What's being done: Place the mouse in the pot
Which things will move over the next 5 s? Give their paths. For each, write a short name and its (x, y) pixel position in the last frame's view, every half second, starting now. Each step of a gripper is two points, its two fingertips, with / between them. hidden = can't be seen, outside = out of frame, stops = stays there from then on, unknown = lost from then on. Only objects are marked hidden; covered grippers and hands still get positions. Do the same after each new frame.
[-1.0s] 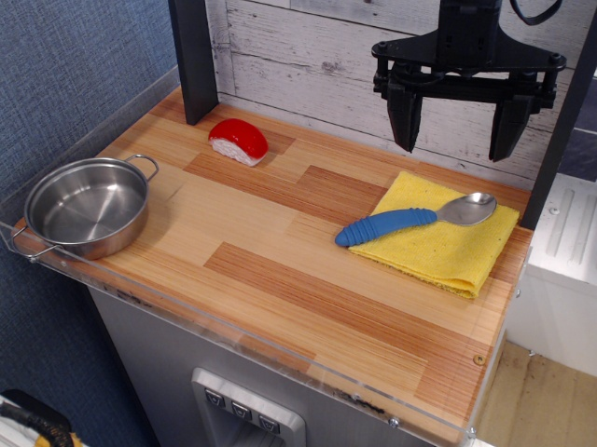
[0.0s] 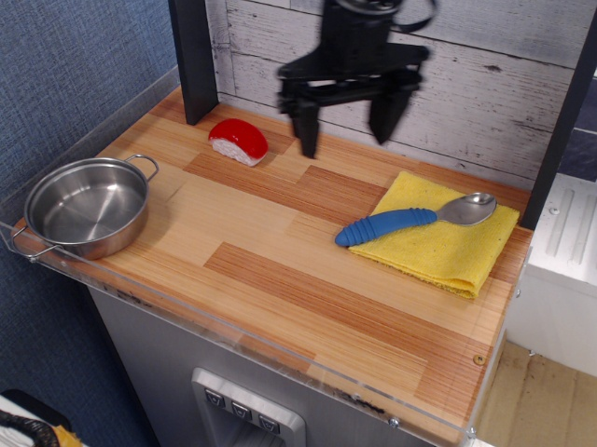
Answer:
red and white toy sushi: (239, 142) (239, 142) (239, 142) (239, 142) (239, 142) (231, 139) (217, 135) (173, 141) (126, 169) (74, 183) (61, 192)
black robot gripper: (309, 157)/(382, 143) (258, 145)/(316, 122) (219, 139)/(267, 111) (222, 148)/(267, 120) (225, 158)/(265, 131) (218, 152)/(250, 131) (206, 145)/(235, 125) (158, 153)/(193, 130) (106, 182)/(147, 156) (53, 198)/(94, 170) (42, 209)/(79, 181)

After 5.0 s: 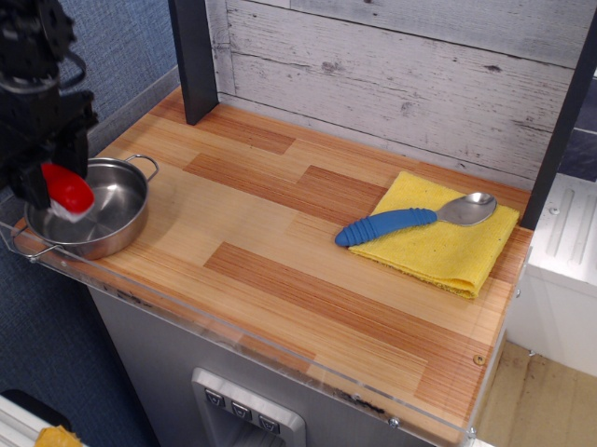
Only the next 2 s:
red and white toy sushi: (61, 192) (68, 207) (74, 219) stops
black robot gripper: (42, 209)/(79, 181) (51, 225)/(87, 196) (58, 239)/(93, 210) (37, 223)/(86, 186) (61, 144)/(125, 118)

